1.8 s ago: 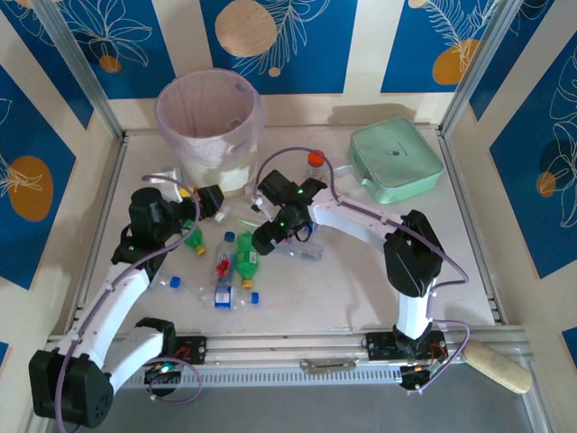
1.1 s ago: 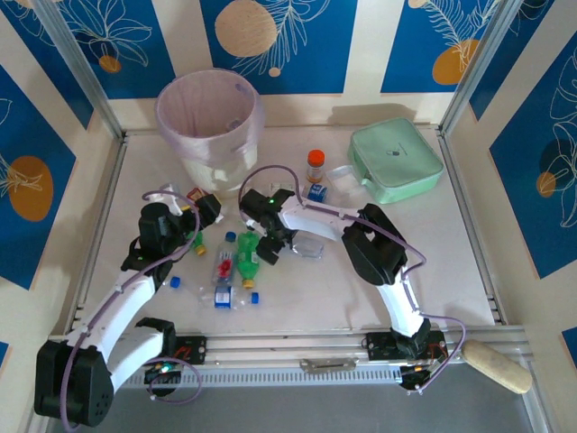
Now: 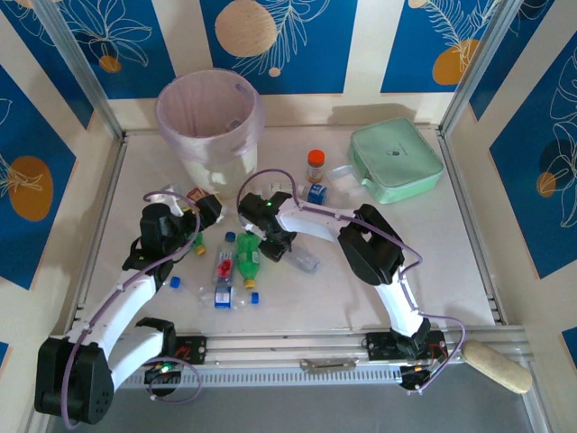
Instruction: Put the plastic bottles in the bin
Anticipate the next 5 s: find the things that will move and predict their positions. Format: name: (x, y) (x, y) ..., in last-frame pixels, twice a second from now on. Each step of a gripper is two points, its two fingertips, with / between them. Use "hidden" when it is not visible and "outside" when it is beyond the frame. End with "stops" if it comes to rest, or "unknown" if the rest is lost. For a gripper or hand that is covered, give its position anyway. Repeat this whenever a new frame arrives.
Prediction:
clear unlabeled bottle with white cap: (296, 256) (297, 236) (299, 216) (300, 203) (301, 203) (290, 204) (258, 159) (222, 102) hidden hidden hidden
robot's left gripper: (193, 209)/(215, 198) (199, 208)/(220, 198) (250, 212)/(270, 212) (289, 224)/(308, 228) (302, 220)/(310, 221) (292, 222)/(302, 223) (264, 197)/(276, 201) (218, 118)/(235, 123) (194, 98)/(211, 102) (198, 117)/(215, 121) (191, 114)/(221, 118)
robot's right gripper: (278, 254)/(286, 242) (266, 211)/(277, 203) (293, 195)/(305, 196) (292, 191)/(304, 192) (293, 192)/(305, 193) (297, 184)/(318, 189) (303, 185)/(327, 194) (294, 192)/(319, 199) stops

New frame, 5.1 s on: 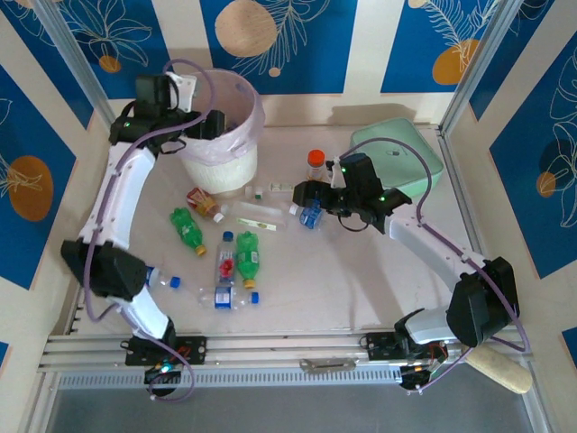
blue-label bottle with blue cap: (150, 277) (150, 277) (150, 277) (150, 277) (150, 277) (150, 276) (147, 262) (136, 199) (160, 112) hidden hidden
robot's left gripper: (185, 115)/(218, 120) (162, 178)/(197, 174) (140, 245)/(171, 225) (131, 277)/(156, 250) (142, 289)/(160, 261) (147, 285)/(158, 267) (146, 266)/(156, 253) (135, 196)/(147, 186) (163, 112)/(177, 106) (196, 97)/(210, 94) (194, 105)/(224, 102)
robot's right gripper: (296, 196)/(322, 202) (295, 198)/(321, 203) (294, 202)/(320, 207) (294, 204)/(320, 208) (294, 204)/(320, 209) (294, 205)/(320, 209) (291, 207)/(318, 211) (292, 208)/(318, 211) (293, 210)/(319, 215) (291, 210)/(318, 214) (295, 212)/(324, 216)

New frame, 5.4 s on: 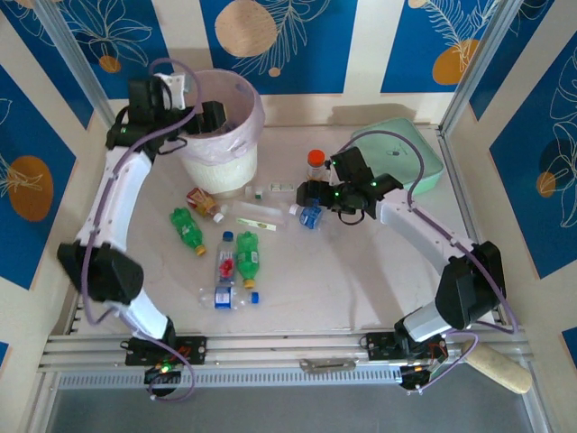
blue-label bottle with white cap: (316, 218) (316, 219) (316, 219) (316, 219) (313, 228) (311, 232) (319, 199) (319, 198) (315, 201) (313, 200) (298, 179)
robot's left gripper: (194, 115)/(223, 112) (214, 164)/(236, 159) (224, 214)/(244, 207) (228, 213)/(247, 205) (230, 214)/(250, 206) (236, 213)/(256, 205) (250, 210)/(270, 206) (292, 210)/(310, 211) (301, 215)/(317, 217) (309, 216)/(318, 217) (309, 215)/(317, 216)
robot's right gripper: (303, 199)/(333, 202) (299, 200)/(328, 196) (296, 219)/(320, 202) (296, 224)/(317, 206) (297, 232)/(314, 216) (300, 233)/(313, 222) (304, 198)/(320, 194) (312, 192)/(327, 198) (309, 189)/(322, 197) (306, 190)/(319, 198) (306, 186)/(326, 198)

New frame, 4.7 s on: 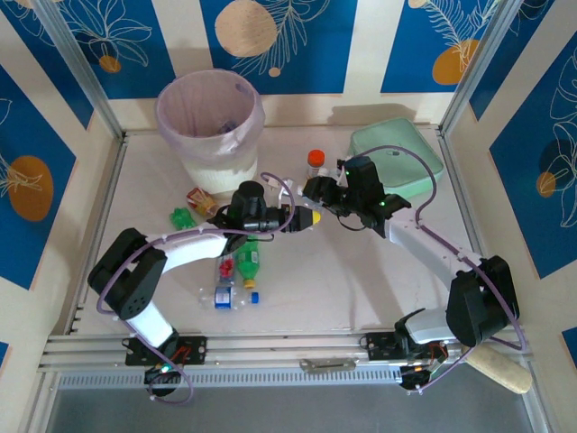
blue-label bottle with white cap: (313, 199) (289, 166) (264, 132) (230, 96) (210, 96) (208, 106) hidden hidden hidden hidden hidden
robot's left gripper: (310, 216)/(318, 217) (305, 213)/(314, 214) (278, 174)/(288, 175) (221, 107)/(233, 107) (200, 111)/(215, 112) (197, 124)/(214, 126) (188, 116)/(220, 120) (189, 136)/(219, 135) (208, 218)/(235, 213) (209, 253)/(234, 251) (209, 264)/(232, 262)
robot's right gripper: (306, 190)/(319, 197) (321, 176)/(340, 190) (330, 182)/(353, 198) (304, 198)/(329, 210) (298, 201)/(325, 209) (298, 202)/(326, 210) (298, 203)/(325, 210) (294, 202)/(322, 209) (290, 205)/(317, 212) stops

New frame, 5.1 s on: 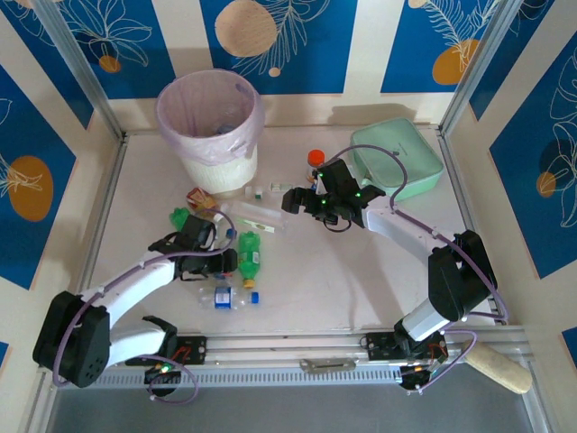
red-label bottle with blue cap: (225, 258) (227, 257) (226, 254) (225, 244) (226, 214) (227, 150) (228, 87) (210, 97) (223, 120) hidden hidden
robot's left gripper: (210, 263)/(233, 262) (213, 265)/(236, 263) (216, 264)/(234, 263) (218, 259)/(232, 259) (226, 231)/(238, 230) (240, 169)/(253, 170) (222, 99)/(236, 103) (198, 109)/(212, 112) (195, 116)/(220, 120) (188, 123)/(220, 124) (214, 181)/(237, 176)
robot's right gripper: (287, 206)/(314, 213) (287, 207)/(314, 214) (287, 208)/(314, 214) (287, 208)/(314, 215) (287, 208)/(314, 215) (288, 208)/(315, 215) (300, 210)/(328, 218) (309, 209)/(337, 217) (312, 209)/(340, 217) (314, 204)/(343, 209) (311, 197)/(339, 189)

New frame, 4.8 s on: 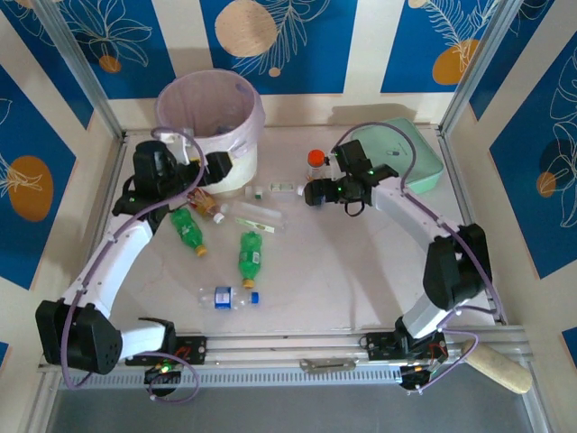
blue-label bottle with white cap: (324, 195) (323, 196) (321, 196) (314, 199) (309, 201) (310, 200) (293, 196) (273, 194) (264, 195) (262, 196) (252, 200)
robot's left gripper: (203, 161)/(229, 156) (228, 210)/(249, 204) (236, 211)/(256, 205) (241, 211)/(261, 206) (242, 212)/(263, 206) (239, 212)/(262, 206) (246, 203)/(267, 195) (253, 196)/(272, 188) (260, 193)/(273, 187) (261, 193)/(272, 188) (247, 193)/(262, 190)
robot's right gripper: (312, 197)/(342, 193) (313, 198)/(338, 184) (316, 201)/(340, 186) (311, 224)/(333, 207) (314, 218)/(331, 207) (318, 225)/(333, 218) (292, 216)/(307, 212) (267, 220)/(280, 215) (258, 222)/(269, 217) (255, 223)/(271, 216) (266, 219)/(285, 212)

